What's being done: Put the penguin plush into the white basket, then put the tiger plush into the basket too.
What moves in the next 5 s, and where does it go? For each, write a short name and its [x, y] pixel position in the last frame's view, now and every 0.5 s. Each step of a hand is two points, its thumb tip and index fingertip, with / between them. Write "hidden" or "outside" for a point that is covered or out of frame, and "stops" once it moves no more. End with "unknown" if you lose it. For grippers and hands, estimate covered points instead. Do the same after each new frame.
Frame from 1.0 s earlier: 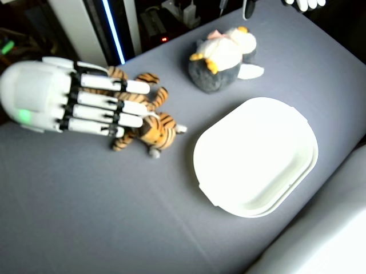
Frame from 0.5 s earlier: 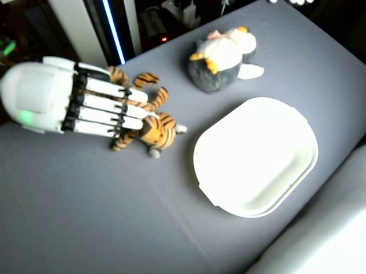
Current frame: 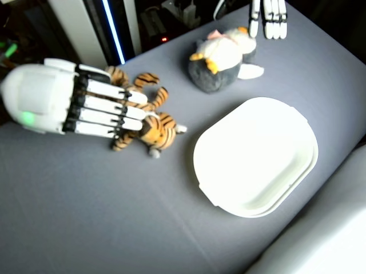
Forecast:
penguin plush: [224, 59] [231, 49] [238, 38] [276, 42] [283, 91] [271, 131] stops
striped tiger plush: [144, 112] [144, 112] [144, 112] [144, 112] [144, 112] [144, 112] [144, 112] [145, 112] [151, 111] [157, 111] [181, 125]
left robot hand: [110, 79]/[146, 99] [110, 80]/[146, 101] [110, 81]/[145, 103] [113, 82]/[147, 103] [113, 83]/[146, 106] [113, 76]/[148, 91] [116, 73]/[147, 74] [119, 77]/[144, 82] [129, 81]/[152, 81] [140, 85]/[161, 80] [170, 97]/[189, 93]
right robot hand: [217, 18]/[253, 36] [227, 14]/[259, 34] [238, 10]/[266, 33] [287, 13]/[309, 34] [282, 54]/[319, 95] [259, 54]/[304, 59] [242, 34]/[276, 32] [242, 29]/[279, 22] [241, 29]/[278, 24] [241, 29]/[277, 27] [239, 30]/[275, 30]

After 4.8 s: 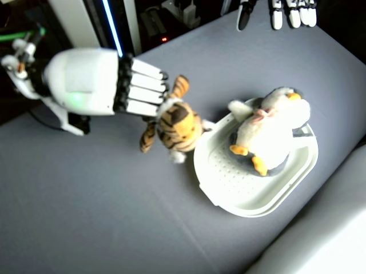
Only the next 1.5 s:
penguin plush: [271, 131] [271, 131] [274, 131] [278, 131]
striped tiger plush: [161, 110] [210, 147] [231, 160] [232, 158]
left robot hand: [146, 87]/[166, 79] [205, 111]/[223, 114] [223, 116]/[259, 126] [217, 112]/[272, 125]
right robot hand: [240, 29]/[277, 28] [238, 32]/[274, 33] [235, 33]/[271, 37] [233, 33]/[269, 39]

